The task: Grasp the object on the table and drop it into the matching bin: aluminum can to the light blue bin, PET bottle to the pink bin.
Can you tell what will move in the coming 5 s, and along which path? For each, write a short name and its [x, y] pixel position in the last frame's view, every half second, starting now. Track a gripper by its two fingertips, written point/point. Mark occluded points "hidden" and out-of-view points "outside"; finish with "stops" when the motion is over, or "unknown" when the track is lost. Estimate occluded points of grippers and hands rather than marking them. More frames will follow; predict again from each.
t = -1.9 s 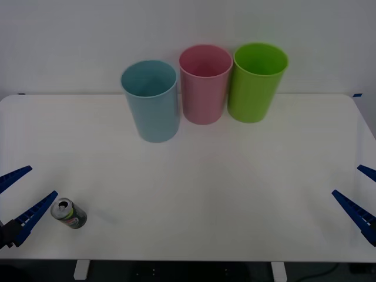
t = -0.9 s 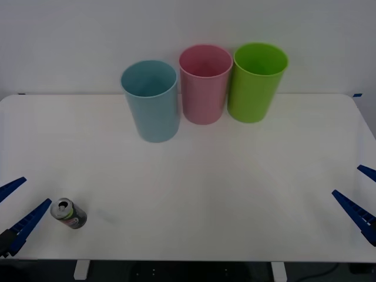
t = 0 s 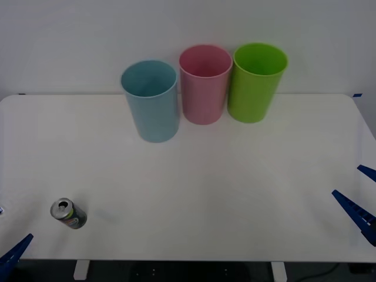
black aluminum can: [69, 213] [69, 213] [69, 213] [69, 213] [69, 213] [69, 213] [69, 213] [69, 213] [67, 212] [60, 207] [59, 184]
left gripper: [2, 210]/[32, 235] [2, 228]/[34, 249] [17, 225]/[48, 243] [34, 218]/[64, 234] [48, 207]/[79, 223] [55, 200]/[86, 216] [61, 196]/[88, 212] [65, 197]/[86, 209] [66, 198]/[81, 207] [60, 193]/[72, 202] [59, 171]/[71, 179]

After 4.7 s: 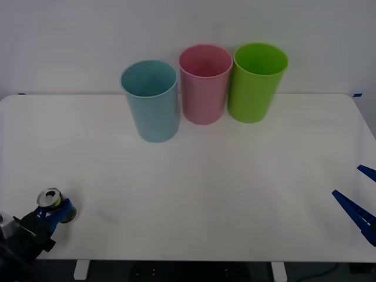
black aluminum can: [56, 205] [61, 174] [65, 143] [68, 112] [57, 86] [62, 62] [86, 50] [104, 45] [123, 40] [139, 51] [154, 106]
left gripper: [57, 191]/[69, 199] [60, 161]/[72, 168] [63, 130]/[76, 137] [66, 100]/[78, 107] [55, 73]/[68, 80] [61, 51]/[75, 57] [85, 40]/[99, 45] [104, 35]/[118, 41] [122, 31]/[136, 36] [131, 26]/[152, 34] [125, 28]/[153, 39]

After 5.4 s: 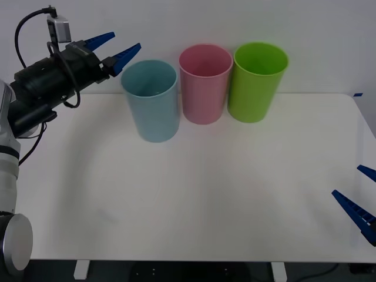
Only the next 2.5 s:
left gripper: [114, 34]/[140, 45] [89, 49]/[113, 64] [63, 72]/[88, 93] [29, 102]/[55, 131] [13, 123]/[35, 153] [1, 142]/[19, 172]

